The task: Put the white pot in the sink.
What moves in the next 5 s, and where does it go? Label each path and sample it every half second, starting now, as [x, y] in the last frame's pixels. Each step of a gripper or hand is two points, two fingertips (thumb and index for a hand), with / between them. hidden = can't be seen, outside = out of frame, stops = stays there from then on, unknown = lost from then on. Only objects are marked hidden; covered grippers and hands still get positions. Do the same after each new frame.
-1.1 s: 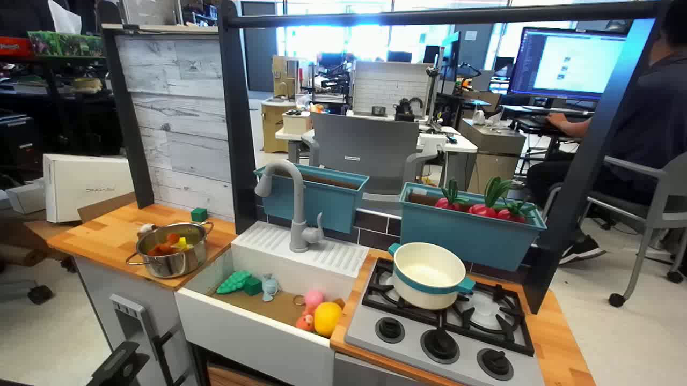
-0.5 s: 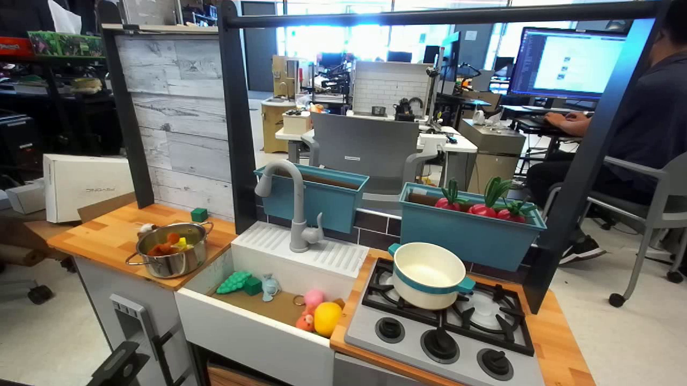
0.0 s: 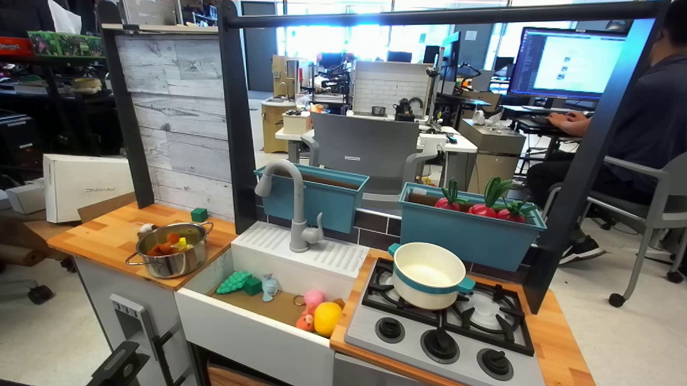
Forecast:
white pot with teal rim: [429, 276] [429, 276] [429, 276] [429, 276] [429, 276] [429, 276] [429, 276] [429, 276] [429, 276] [423, 273] [416, 270]
gripper: outside outside [188, 91]/[118, 89] [318, 197]/[260, 189] [377, 216]/[324, 212] [411, 242]/[361, 235] [419, 264]/[363, 255] [445, 273]/[384, 268] [414, 273]/[371, 260] [417, 277]/[381, 261] [386, 297]/[372, 290]

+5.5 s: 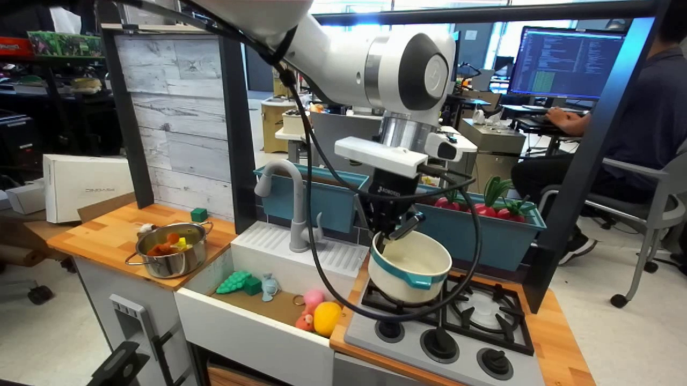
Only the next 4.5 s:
white pot with teal rim: [409, 267] [363, 219] [315, 179] [269, 141] [268, 133] [268, 127] [275, 128] [285, 140] [293, 192] [285, 252]
human hand on the left: [552, 115]/[544, 116] [516, 126]/[507, 127] [459, 119]/[454, 123] [405, 112]/[402, 119] [402, 113]/[399, 119] [409, 111]/[404, 116] [453, 99]/[446, 100] [513, 100]/[505, 100] [550, 114]/[543, 114] [553, 116]/[547, 116]
human hand on the right: [570, 116]/[562, 113] [550, 122]/[542, 119] outside outside outside outside outside outside outside outside
gripper: [378, 255]/[375, 254] [338, 214]/[336, 213] [276, 168]/[273, 167] [239, 140]/[236, 139] [222, 140]/[218, 140] [237, 133]/[234, 133] [243, 131]/[240, 131] [254, 145]/[250, 145] [261, 198]/[258, 199] [275, 239]/[258, 241]

